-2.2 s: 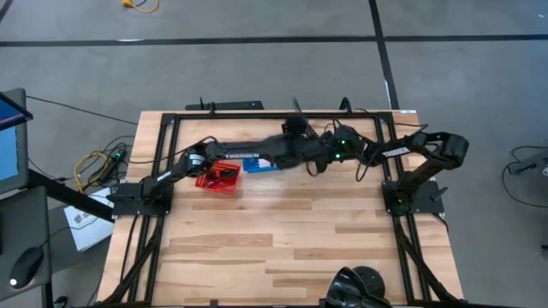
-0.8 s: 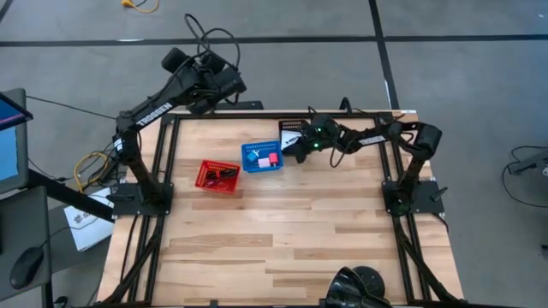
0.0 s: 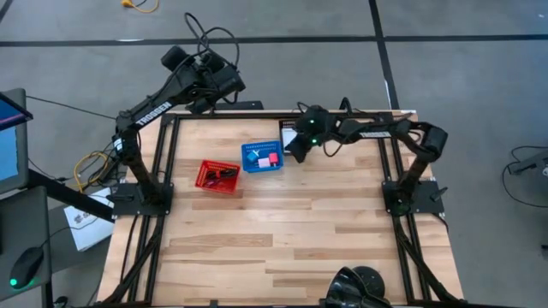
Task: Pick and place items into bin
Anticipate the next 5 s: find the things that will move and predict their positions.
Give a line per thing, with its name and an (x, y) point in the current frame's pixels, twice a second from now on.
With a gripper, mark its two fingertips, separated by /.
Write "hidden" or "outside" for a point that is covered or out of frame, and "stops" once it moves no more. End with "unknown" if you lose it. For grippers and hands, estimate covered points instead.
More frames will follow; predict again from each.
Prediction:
robot's left gripper: (184, 56)/(192, 62) (158, 70)/(168, 75) (194, 132)/(199, 138) (201, 151)/(204, 158) (206, 163)/(207, 171) (212, 167)/(213, 176) stops
robot's right gripper: (285, 148)/(285, 148) (313, 144)/(313, 144) (330, 166)/(330, 166) (337, 173)/(337, 173) (334, 169)/(334, 169) (332, 175)/(332, 175) stops

